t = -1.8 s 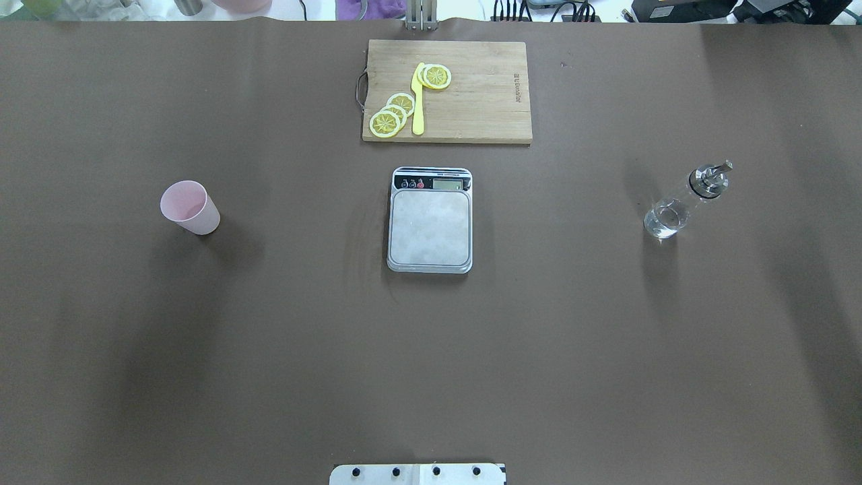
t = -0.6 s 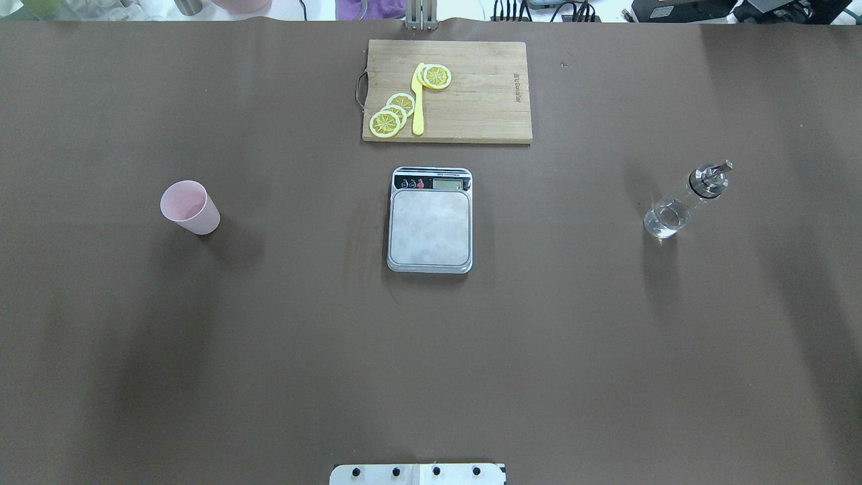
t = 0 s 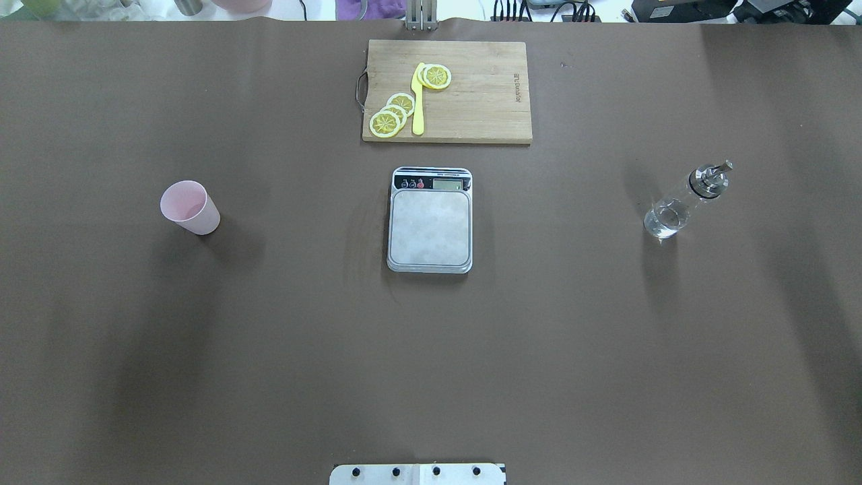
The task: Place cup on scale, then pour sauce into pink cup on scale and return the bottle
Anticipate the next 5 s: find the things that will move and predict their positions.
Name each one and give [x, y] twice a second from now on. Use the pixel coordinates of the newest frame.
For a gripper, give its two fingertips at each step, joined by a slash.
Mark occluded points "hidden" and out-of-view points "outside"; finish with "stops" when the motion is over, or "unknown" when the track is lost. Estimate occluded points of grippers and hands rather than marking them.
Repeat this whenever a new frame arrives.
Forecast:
pink plastic cup: [190, 207] [190, 207] [190, 207] [190, 207] [190, 207] [190, 207] [190, 207] [190, 207] [190, 207] [207, 197] [231, 182]
robot's left gripper: outside outside outside outside [9, 188]/[63, 190] [101, 203]/[151, 207] [131, 212]/[171, 216] [147, 208]/[183, 209] [147, 207]/[180, 208] [161, 213]/[178, 213] [181, 203]/[182, 202]

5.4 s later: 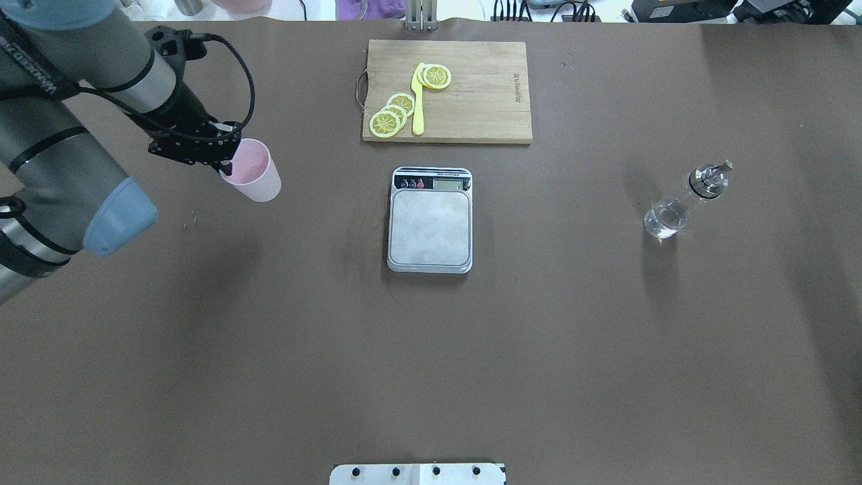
pink plastic cup: [249, 170] [310, 183] [370, 197] [417, 208] [421, 210] stops
robot's left gripper: [223, 173]/[225, 173] [332, 193]/[334, 193] [405, 198]/[407, 198] [393, 210]/[394, 210] [401, 215]/[403, 215] [405, 213]/[407, 213] [389, 211]/[429, 207] [344, 193]/[401, 188] [248, 177]/[307, 179] [214, 170]/[272, 172] [200, 166]/[259, 167]
robot's right gripper: outside outside outside outside outside outside outside outside [858, 220]/outside [770, 211]/[791, 182] [753, 211]/[776, 173]

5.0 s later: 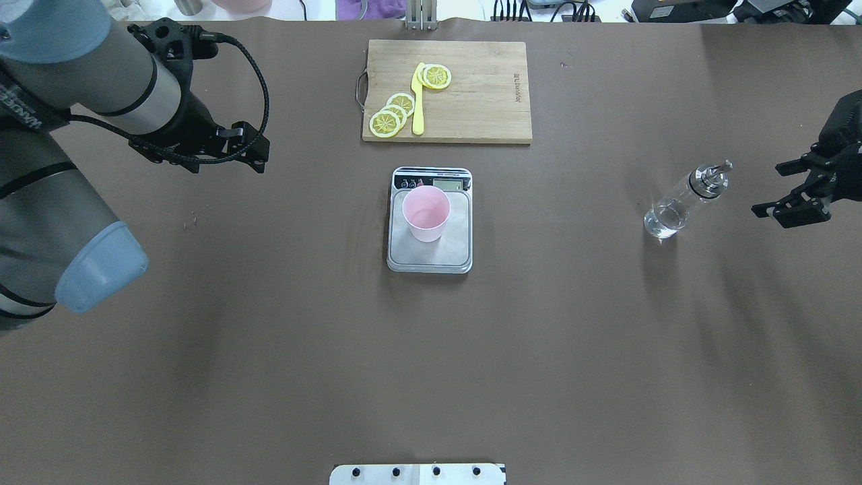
glass bottle with metal spout: [684, 202] [684, 202] [684, 202] [684, 202] [684, 202] [684, 202] [684, 202] [682, 204] [678, 207] [669, 201] [649, 192]
robot's left gripper: [200, 167]/[260, 167] [193, 165]/[253, 164] [189, 157]/[249, 156] [193, 154]/[253, 151] [198, 152]/[258, 148] [202, 150]/[263, 145] [204, 149]/[265, 143] [204, 148]/[265, 142] [203, 148]/[264, 142] [203, 148]/[264, 141] [196, 143]/[258, 136]
robot's right gripper: [755, 212]/[777, 174] [721, 202]/[741, 164] [697, 215]/[716, 179] [699, 220]/[717, 185] [703, 218]/[721, 184] [683, 230]/[700, 198] [670, 223]/[689, 193] [654, 223]/[675, 195] [646, 225]/[665, 198] [639, 218]/[656, 196] [622, 204]/[639, 181]

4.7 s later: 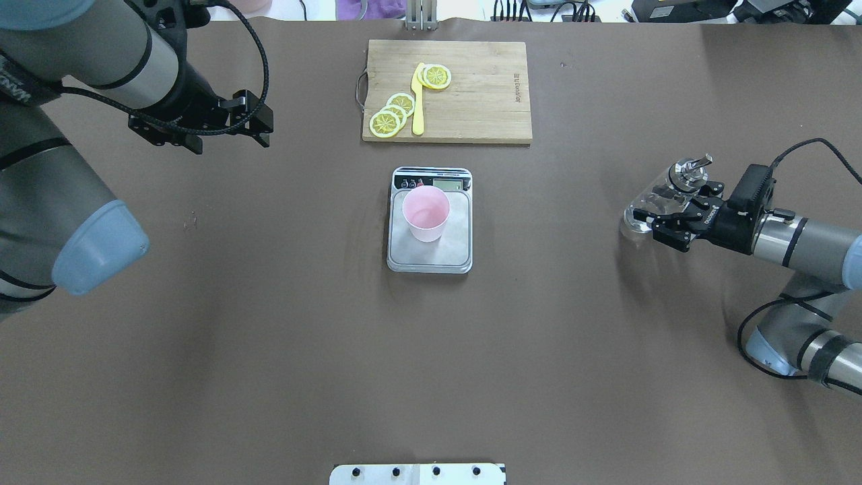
glass bottle with metal spout: [664, 197] [634, 188] [579, 177] [554, 169] [535, 178] [523, 185] [514, 191] [509, 194] [505, 194] hidden hidden
robot's left gripper: [203, 147]/[264, 141] [184, 134]/[247, 126] [167, 125]/[230, 112] [145, 121]/[209, 111] [106, 121]/[169, 119] [61, 127]/[124, 129] [41, 141]/[104, 144] stops
robot's right gripper: [632, 211]/[648, 189] [607, 200]/[625, 176] [555, 198]/[572, 173] [531, 193]/[549, 165] [526, 207]/[543, 175] [525, 212]/[540, 177] [519, 212]/[531, 176] [521, 220]/[532, 184] [525, 218]/[534, 180] [529, 210]/[536, 171] [544, 203]/[548, 165]

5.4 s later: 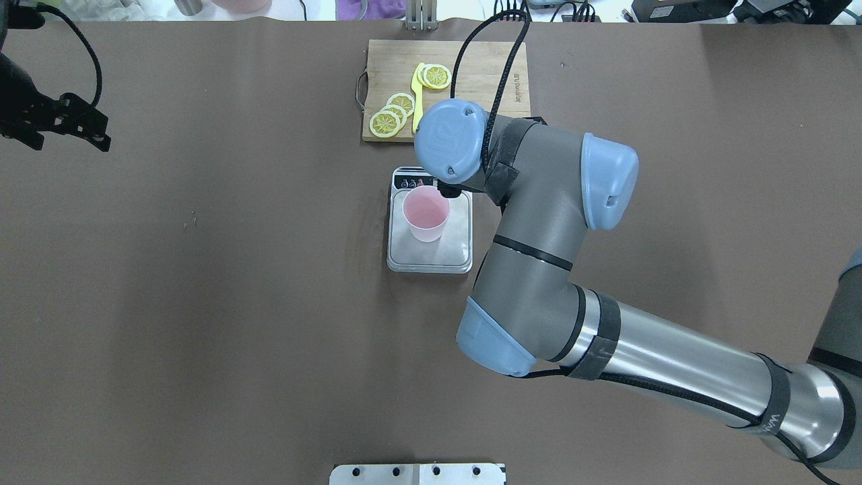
glass bottle with metal spout: hidden hidden hidden hidden [509, 171] hidden hidden [575, 162] [624, 159] [683, 156] [740, 154]
robot's left gripper: [42, 144]/[105, 146] [42, 144]/[105, 146] [42, 144]/[105, 146] [42, 144]/[105, 146] [43, 144]/[105, 146] [44, 143]/[106, 144] [46, 141]/[108, 142] [49, 139]/[112, 140] [52, 136]/[115, 137] [58, 130]/[120, 132] [69, 119]/[132, 121]
robot's right gripper: [547, 200]/[550, 161] [548, 193]/[549, 153] [542, 193]/[541, 153] [547, 191]/[544, 151] [542, 190]/[539, 149] [525, 202]/[525, 163] [530, 206]/[534, 168] [559, 199]/[567, 163] [618, 185]/[628, 152] [684, 189]/[701, 160] [710, 184]/[730, 162]

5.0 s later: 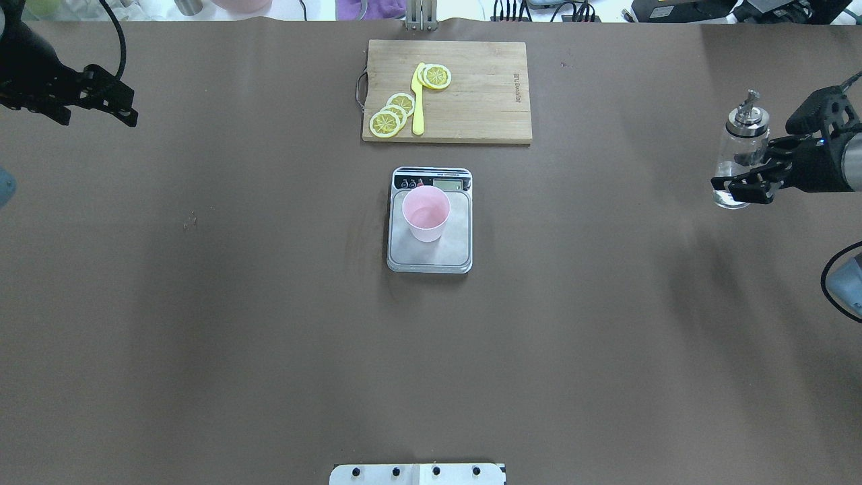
glass bottle with metal spout: [739, 154] [751, 156] [763, 157] [766, 163] [742, 182] [730, 195] [732, 199] [735, 205] [739, 213] stops
robot's left gripper: [69, 119]/[131, 122] [77, 111]/[139, 114] [97, 108]/[158, 112] [115, 110]/[176, 115] [120, 110]/[181, 115] [120, 109]/[182, 115] [122, 110]/[183, 116] [122, 111]/[184, 117] [123, 112]/[184, 117] [128, 117]/[189, 122] [130, 119]/[191, 123]
robot's right gripper: [709, 184]/[729, 162] [728, 180]/[749, 161] [737, 178]/[758, 160] [726, 184]/[746, 164] [702, 204]/[720, 184] [699, 212]/[716, 191] [700, 217]/[717, 196] [702, 219]/[718, 199] [718, 234]/[740, 204] [755, 261]/[776, 229] [793, 272]/[816, 242]

